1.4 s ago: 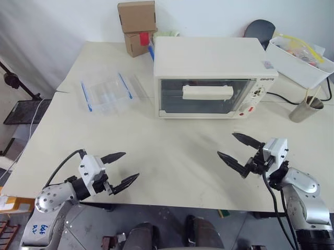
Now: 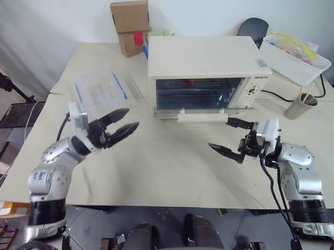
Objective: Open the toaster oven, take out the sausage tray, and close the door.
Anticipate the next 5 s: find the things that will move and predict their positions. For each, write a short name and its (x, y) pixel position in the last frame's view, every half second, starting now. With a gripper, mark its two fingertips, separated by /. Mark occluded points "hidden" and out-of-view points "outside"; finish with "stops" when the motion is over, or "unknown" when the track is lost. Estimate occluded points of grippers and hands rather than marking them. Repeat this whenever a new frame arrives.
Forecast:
glass oven door with white handle: (202, 114) (204, 119) (202, 132) (198, 136) (196, 136) (195, 136) (192, 136) (191, 134) (192, 134) (195, 134) (196, 134)
metal baking tray: (193, 81) (195, 81) (198, 81) (196, 81) (194, 81) (192, 81) (189, 81) (189, 82) (192, 99) (197, 115) (189, 122)
red sausage: (189, 80) (190, 80) (194, 80) (192, 80) (190, 79) (188, 79) (185, 79) (186, 81) (189, 99) (194, 115) (187, 121)
left gripper: (129, 109)/(139, 123) (162, 102)/(164, 106) (171, 123)/(172, 125) (170, 135)/(173, 141) (145, 132)/(157, 148) (137, 127)/(154, 145) (157, 101)/(173, 117) (161, 89)/(177, 104) (158, 92)/(172, 107) (146, 111)/(158, 121) (153, 119)/(155, 123)
right gripper: (220, 119)/(208, 143) (221, 125)/(206, 150) (254, 149)/(237, 170) (252, 126)/(231, 147) (219, 85)/(210, 91) (202, 79)/(200, 81) (195, 81)/(194, 83) (195, 85)/(194, 87) (198, 107)/(198, 110) (204, 124)/(203, 127) (198, 129)/(198, 132)

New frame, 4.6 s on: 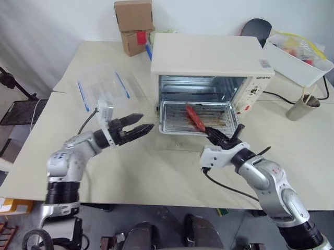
glass oven door with white handle: (196, 134) (196, 134) (196, 134) (196, 134) (195, 134) (193, 134) (200, 119) (205, 96) (207, 96) (209, 96) (201, 96)
metal baking tray: (198, 118) (187, 122) (176, 125) (169, 124) (132, 130) (95, 135) (101, 135) (130, 139) (178, 146) (193, 150) (191, 151)
red sausage: (195, 118) (185, 121) (175, 124) (170, 123) (131, 128) (92, 133) (94, 141) (123, 140) (170, 145) (201, 147) (206, 148)
left gripper: (144, 115)/(154, 124) (156, 120)/(155, 122) (158, 124)/(157, 126) (150, 128)/(149, 130) (116, 137)/(116, 140) (82, 147)/(83, 149) (88, 146)/(89, 149) (114, 146)/(115, 149) (158, 147)/(157, 149) (177, 145)/(176, 146) (140, 151)/(146, 164)
right gripper: (205, 127)/(205, 130) (196, 129)/(196, 132) (187, 131)/(187, 134) (192, 122)/(188, 139) (210, 136)/(209, 145) (229, 149)/(230, 152) (228, 129)/(228, 132) (250, 124)/(245, 133) (263, 155)/(253, 180) (262, 163)/(252, 191) (257, 158)/(248, 186)

